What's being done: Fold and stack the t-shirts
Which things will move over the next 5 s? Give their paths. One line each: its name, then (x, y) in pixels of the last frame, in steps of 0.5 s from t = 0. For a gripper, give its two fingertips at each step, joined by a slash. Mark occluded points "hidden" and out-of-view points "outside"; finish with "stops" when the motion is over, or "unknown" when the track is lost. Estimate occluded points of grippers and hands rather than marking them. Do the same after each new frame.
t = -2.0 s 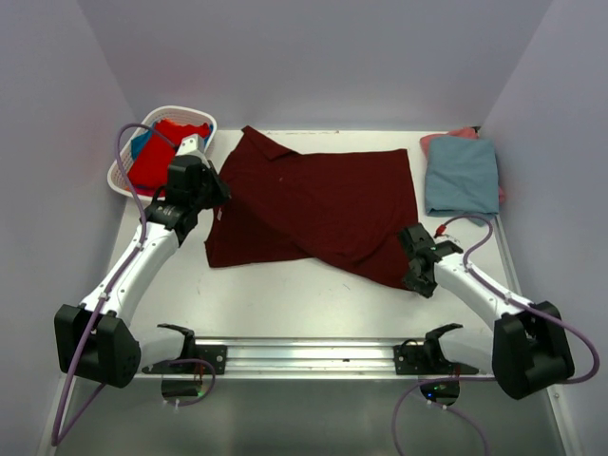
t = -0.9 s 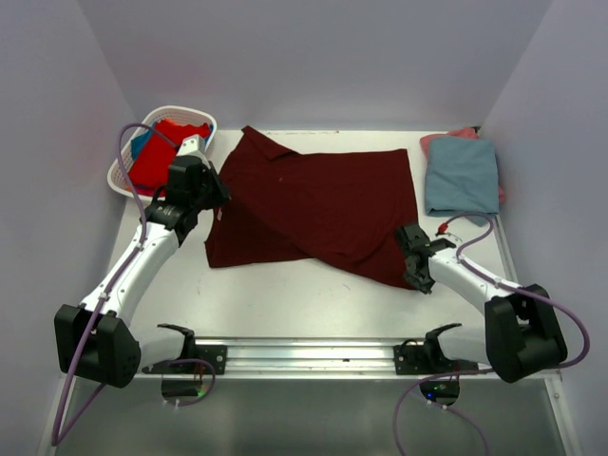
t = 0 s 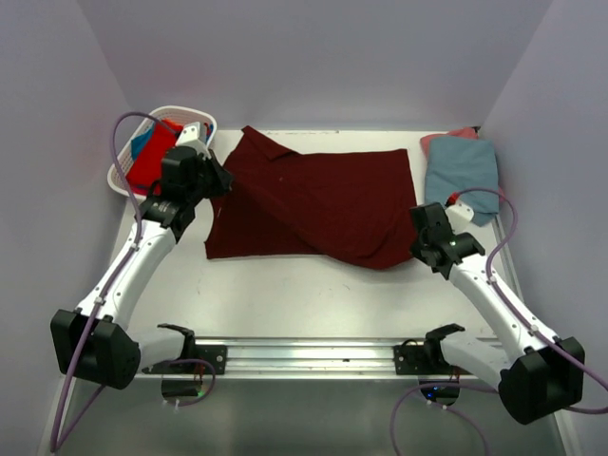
dark red t-shirt: (314, 201) (314, 195) (317, 195) (316, 193) (316, 190) (314, 190) (313, 195) (312, 207) (309, 216) (308, 222) (311, 215)
robot's left gripper: (230, 176)/(230, 176) (248, 139)/(248, 139) (235, 214)/(235, 214) (243, 165)/(243, 165) (260, 137)/(260, 137) (232, 175)/(232, 175) (212, 215)/(212, 215) (202, 238)/(202, 238) (204, 250)/(204, 250) (219, 240)/(219, 240) (221, 190)/(221, 190)
robot's right gripper: (423, 250)/(423, 250) (419, 218)/(419, 218) (421, 212)/(421, 212) (418, 192)/(418, 192) (411, 182)/(411, 182) (422, 195)/(422, 195) (429, 231)/(429, 231) (435, 250)/(435, 250) (435, 256)/(435, 256) (422, 244)/(422, 244) (430, 225)/(430, 225)

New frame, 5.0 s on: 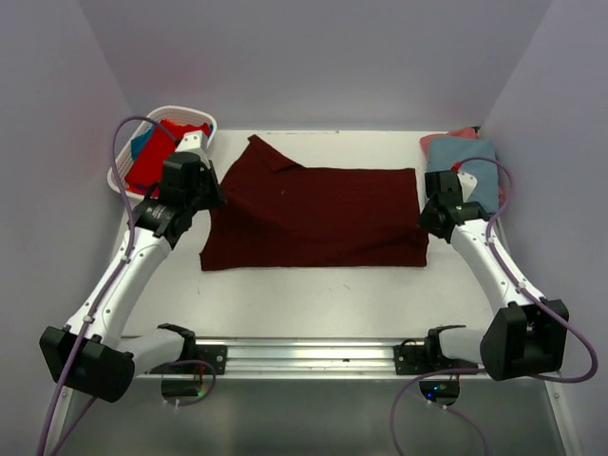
dark red t-shirt: (311, 215) (312, 215) (312, 215) (312, 215) (312, 215) (312, 215) (312, 216) (312, 216) (312, 225) (314, 230) (314, 230)
robot's left gripper: (221, 190)/(221, 190) (235, 206)/(235, 206) (238, 205)/(238, 205) (231, 187)/(236, 186) (216, 210)/(244, 204) (248, 234)/(248, 234) (250, 247)/(250, 247) (249, 252)/(249, 252) (249, 271)/(249, 271) (245, 247)/(245, 247) (248, 224)/(248, 224)
robot's right gripper: (430, 225)/(430, 225) (418, 237)/(418, 237) (415, 240)/(415, 240) (408, 236)/(419, 242) (391, 215)/(397, 217) (311, 205)/(311, 205) (328, 206)/(328, 206) (335, 212)/(335, 212) (344, 228)/(344, 228) (321, 217)/(321, 217) (277, 231)/(277, 231)

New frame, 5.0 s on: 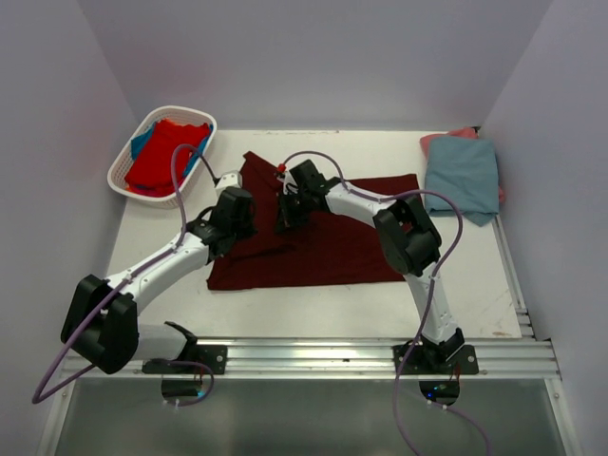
dark red t-shirt: (314, 230) (314, 230) (314, 239) (313, 244) (313, 244) (313, 245) stops
robot's left gripper: (248, 224)/(248, 224) (244, 221)/(244, 221) (240, 220)/(240, 220) (239, 220)/(239, 220) (239, 223)/(239, 223) (239, 223)/(239, 223) (237, 224)/(237, 224) stops
robot's right gripper: (276, 231)/(276, 231) (269, 235)/(269, 235) (270, 262)/(270, 262) (274, 276)/(276, 275) (267, 250)/(272, 248) (276, 256)/(282, 253) (278, 259)/(278, 259) stops

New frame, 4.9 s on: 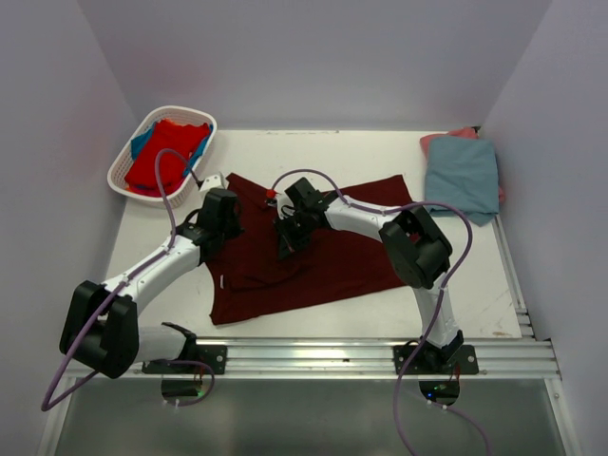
robot's left gripper: (234, 225)/(234, 225) (233, 224)/(233, 224) (233, 224)/(233, 224) (234, 229)/(234, 229) (228, 240)/(252, 233) (236, 262)/(255, 254) (245, 252)/(245, 252) (236, 242)/(236, 242) (213, 254)/(241, 243) (211, 247)/(238, 236) (211, 246)/(239, 236)
robot's right gripper: (279, 258)/(279, 258) (281, 247)/(281, 247) (295, 239)/(295, 239) (296, 237)/(296, 237) (296, 238)/(296, 238) (296, 238)/(296, 238) (297, 240)/(297, 240) (297, 239)/(297, 239) (294, 240)/(294, 240) (281, 236)/(282, 236) (277, 239)/(280, 238)

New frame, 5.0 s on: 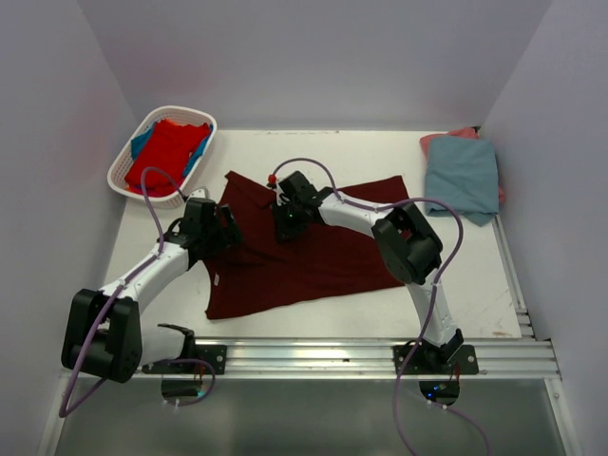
robot's left gripper: (211, 246)/(239, 236) (213, 245)/(238, 235) (215, 244)/(240, 234) (216, 245)/(241, 235) (222, 235)/(245, 226) (233, 231)/(250, 225) (240, 229)/(251, 226) (243, 233)/(248, 231) (245, 222)/(245, 222) (225, 242)/(250, 232) (222, 230)/(248, 220)
robot's right gripper: (277, 239)/(280, 238) (280, 240)/(280, 240) (286, 233)/(286, 233) (299, 226)/(299, 226) (292, 236)/(304, 232) (290, 226)/(302, 222) (296, 229)/(296, 229) (297, 238)/(297, 238) stops

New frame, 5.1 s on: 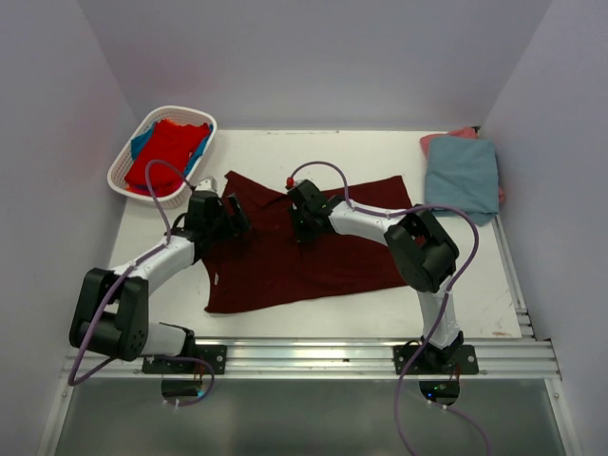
robot's left gripper: (225, 232)/(249, 222) (231, 230)/(245, 216) (237, 234)/(244, 218) (240, 241)/(247, 224) (243, 237)/(247, 225) (246, 228)/(246, 228) (242, 209)/(242, 209) (236, 228)/(241, 224) (222, 243)/(240, 229) (217, 239)/(238, 228) (219, 250)/(231, 244)
robot's right gripper: (297, 239)/(297, 239) (297, 239)/(297, 239) (297, 239)/(297, 239) (297, 239)/(297, 239) (297, 239)/(297, 239) (297, 239)/(297, 239) (297, 238)/(297, 238) (297, 238)/(297, 238) (297, 238)/(297, 238) (298, 236)/(304, 234) (283, 239)/(284, 239)

